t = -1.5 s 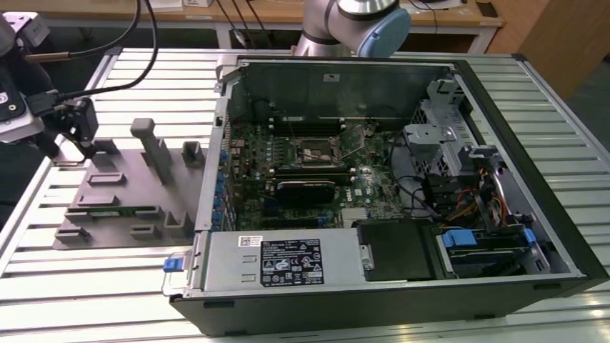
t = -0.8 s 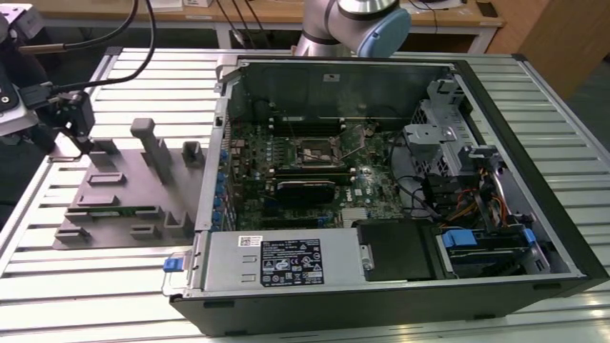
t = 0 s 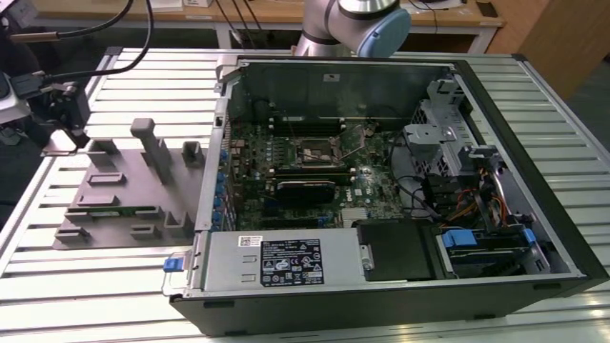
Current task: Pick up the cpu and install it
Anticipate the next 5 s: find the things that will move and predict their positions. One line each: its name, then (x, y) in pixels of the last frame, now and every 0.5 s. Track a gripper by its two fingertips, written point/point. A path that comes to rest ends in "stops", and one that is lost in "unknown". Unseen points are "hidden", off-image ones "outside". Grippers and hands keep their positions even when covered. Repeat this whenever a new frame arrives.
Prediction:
silver square CPU: (59, 142) (56, 139) (53, 135) (49, 130) (45, 125) (41, 120) (37, 116) (33, 111) (30, 107) (26, 102) (21, 97)
gripper: (83, 144)/(52, 144) (81, 140)/(49, 140) (77, 135)/(45, 136) (74, 131)/(41, 131) (71, 126)/(37, 126) (68, 122)/(34, 122) (64, 117)/(30, 117) (62, 113)/(26, 113) (58, 108)/(23, 109) (55, 103)/(18, 104) (51, 98)/(14, 98)

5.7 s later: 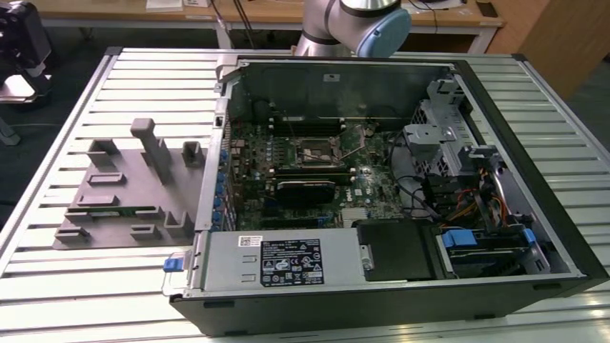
silver square CPU: (15, 90) (18, 89) (21, 89) (24, 89) (27, 89) (33, 89) (41, 89) (48, 88) (55, 88) (63, 88) (71, 88)
gripper: (45, 90)/(7, 90) (45, 89)/(7, 90) (46, 89)/(9, 90) (52, 89)/(14, 90) (56, 89)/(19, 90) (63, 89)/(25, 90) (69, 89)/(32, 90) (76, 89)/(39, 90) (83, 89)/(45, 90) (90, 89)/(52, 90) (97, 89)/(60, 90)

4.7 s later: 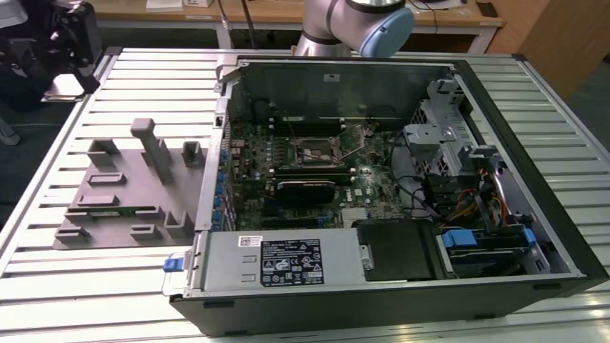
silver square CPU: (66, 88) (74, 88) (82, 88) (89, 88) (97, 87) (105, 87) (114, 87) (124, 87) (134, 87) (144, 87) (154, 87)
gripper: (92, 89)/(55, 90) (100, 89)/(63, 90) (108, 89)/(71, 90) (116, 89)/(79, 90) (123, 89)/(86, 90) (130, 89)/(94, 90) (139, 89)/(103, 90) (148, 89)/(112, 90) (158, 89)/(122, 90) (168, 89)/(132, 90) (179, 89)/(143, 90)

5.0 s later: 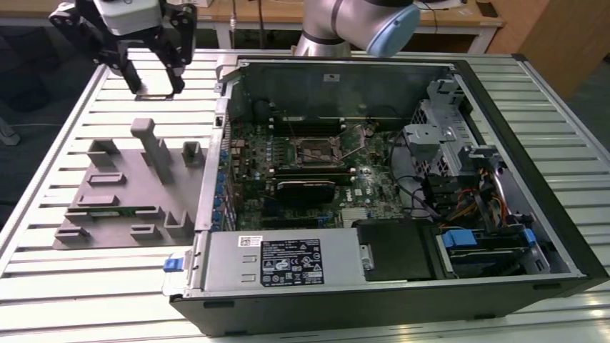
silver square CPU: (154, 87) (166, 87) (178, 87) (191, 87) (203, 87) (215, 86) (228, 86) (240, 86) (252, 86) (263, 86) (274, 86)
gripper: (179, 89)/(143, 90) (190, 89)/(154, 90) (202, 89)/(166, 90) (213, 89)/(178, 90) (225, 89)/(190, 90) (237, 89)/(201, 90) (248, 89)/(213, 90) (260, 89)/(225, 90) (272, 89)/(237, 90) (283, 89)/(248, 90) (294, 89)/(259, 90)

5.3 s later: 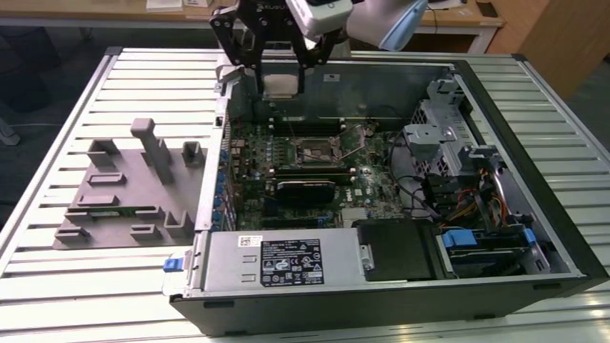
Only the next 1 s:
silver square CPU: (280, 86) (291, 86) (303, 86)
gripper: (299, 89)/(265, 90) (310, 89)/(275, 90) (319, 89)/(285, 90)

